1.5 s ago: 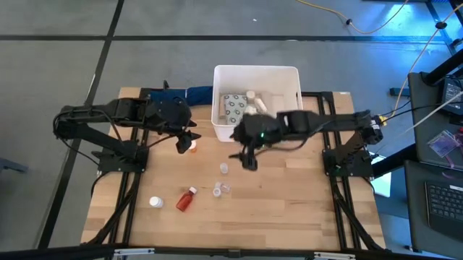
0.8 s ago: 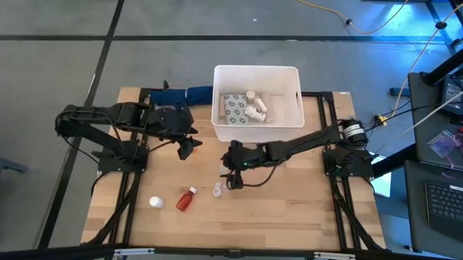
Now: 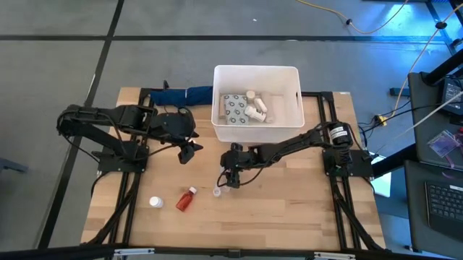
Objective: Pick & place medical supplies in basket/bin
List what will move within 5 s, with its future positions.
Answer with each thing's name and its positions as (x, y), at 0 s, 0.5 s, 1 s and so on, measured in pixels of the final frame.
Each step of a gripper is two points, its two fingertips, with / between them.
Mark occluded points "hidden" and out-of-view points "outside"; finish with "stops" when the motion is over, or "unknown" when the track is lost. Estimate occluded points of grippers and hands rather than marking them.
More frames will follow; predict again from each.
small translucent vial: (224, 168) hidden hidden hidden hidden hidden hidden hidden (273, 119) stops
robot's left gripper: (199, 137)/(203, 147) (199, 137)/(203, 147) (198, 142)/(201, 152) (197, 141)/(200, 152) (198, 141)/(199, 152) (198, 141)/(200, 152) (198, 141)/(200, 152) (197, 140)/(200, 150) (185, 133)/(191, 143) (191, 129)/(198, 138) (190, 131)/(200, 141)
robot's right gripper: (222, 173)/(223, 162) (222, 169)/(223, 163) (218, 154)/(219, 147) (246, 109)/(249, 103) (265, 114)/(270, 111) (269, 126)/(274, 123) (269, 128)/(275, 125) (264, 122)/(272, 118) (256, 97)/(263, 92) (271, 111)/(278, 103) (272, 114)/(281, 105)

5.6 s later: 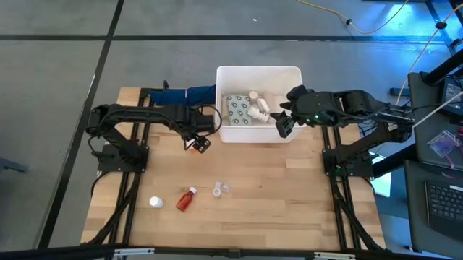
orange pill bottle with white cap: (192, 147) (192, 147) (192, 147) (192, 147) (192, 147) hidden (208, 122) (219, 113) stops
robot's left gripper: (188, 134)/(198, 144) (187, 139)/(198, 147) (185, 142)/(195, 149) (186, 141)/(196, 148) (188, 143)/(195, 147) (192, 139)/(198, 144) (208, 112)/(210, 118) (218, 107)/(215, 115) stops
robot's right gripper: (271, 114)/(280, 106) (269, 115)/(278, 106) (268, 115)/(277, 107) (268, 116)/(277, 107) (268, 116)/(277, 106) (268, 117)/(277, 107) (260, 114)/(268, 105) (230, 123)/(234, 106) (224, 122)/(228, 105) stops

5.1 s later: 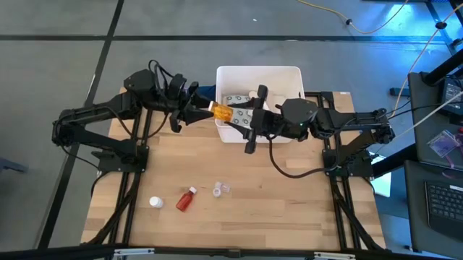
orange pill bottle with white cap: (221, 111) (220, 110) (219, 109) (219, 109) (234, 100) (260, 84) hidden hidden hidden (283, 106) (283, 105)
robot's left gripper: (217, 106)/(214, 114) (217, 104)/(213, 112) (216, 106)/(212, 115) (217, 106)/(211, 116) (211, 105)/(207, 115) (204, 112)/(204, 120) (201, 120)/(203, 128) (200, 126)/(203, 134) (199, 127)/(202, 136) (189, 143)/(192, 153) (178, 157)/(183, 167)
robot's right gripper: (225, 121)/(228, 105) (224, 120)/(228, 104) (219, 121)/(223, 107) (219, 120)/(222, 107) (228, 108)/(233, 96) (262, 94)/(268, 86) (274, 93)/(278, 86) (277, 94)/(280, 86) (281, 106)/(282, 98) (280, 112)/(283, 102) (273, 102)/(279, 90)

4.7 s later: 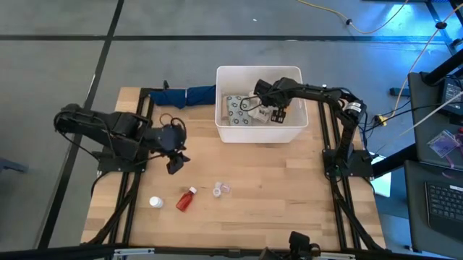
white pill bottle: (156, 202) (156, 202) (156, 202) hidden hidden hidden hidden hidden (169, 210) (175, 216) (176, 217)
robot's left gripper: (186, 149)/(190, 159) (178, 164)/(183, 173) (159, 184)/(168, 192) (152, 195)/(163, 198) (155, 196)/(166, 200) (152, 198)/(167, 204) (145, 197)/(161, 200) (149, 198)/(164, 201) (149, 199)/(163, 202) (158, 200)/(171, 204) (164, 200)/(174, 209)
robot's right gripper: (281, 112)/(285, 99) (259, 99)/(267, 87) (248, 109)/(253, 96) (244, 112)/(249, 98) stops

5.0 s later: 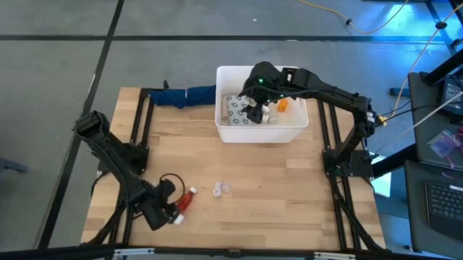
white pill bottle: (176, 217) (176, 217) (175, 216) (174, 216) (183, 164) (185, 138) (191, 132) (195, 128) (206, 116) (233, 93) (250, 79)
robot's left gripper: (164, 200)/(174, 209) (173, 203)/(171, 218) (177, 209)/(173, 222) (175, 210)/(173, 219) (185, 168)/(188, 177) (190, 130)/(192, 141) (201, 129)/(201, 141) (203, 123)/(203, 135) (202, 119)/(204, 132) (196, 114)/(201, 127) (192, 122)/(197, 133)
robot's right gripper: (242, 111)/(247, 96) (242, 110)/(247, 97) (242, 110)/(247, 97) (239, 108)/(245, 95) (225, 104)/(226, 87) (209, 127)/(205, 104) (196, 142)/(192, 119) (195, 140)/(192, 120) (194, 133)/(193, 122) (200, 115)/(202, 105) (267, 84)/(274, 80)

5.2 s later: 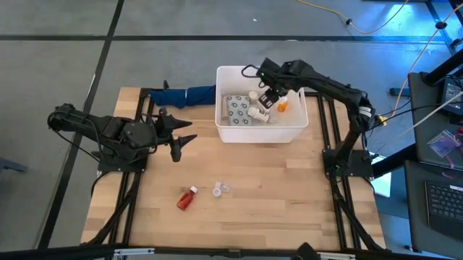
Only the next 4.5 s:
red bottle with white cap: (187, 199) (187, 199) (187, 199) (187, 199) (187, 199) (186, 197) (185, 192) (189, 161) (193, 129) (194, 123)
robot's left gripper: (193, 124)/(197, 135) (193, 124)/(197, 135) (197, 148)/(198, 160) (198, 178)/(201, 188) (191, 188)/(198, 195) (188, 190)/(194, 195) (191, 188)/(193, 191) (204, 155)/(205, 159) (194, 114)/(194, 120) (194, 115)/(194, 121)
robot's right gripper: (272, 96)/(277, 91) (274, 111)/(279, 106) (272, 115)/(278, 109) (271, 116)/(279, 108) (271, 117)/(279, 108) (271, 117)/(279, 108) (272, 113)/(280, 104) (243, 100)/(249, 89) (211, 119)/(210, 104) (206, 127)/(205, 109)

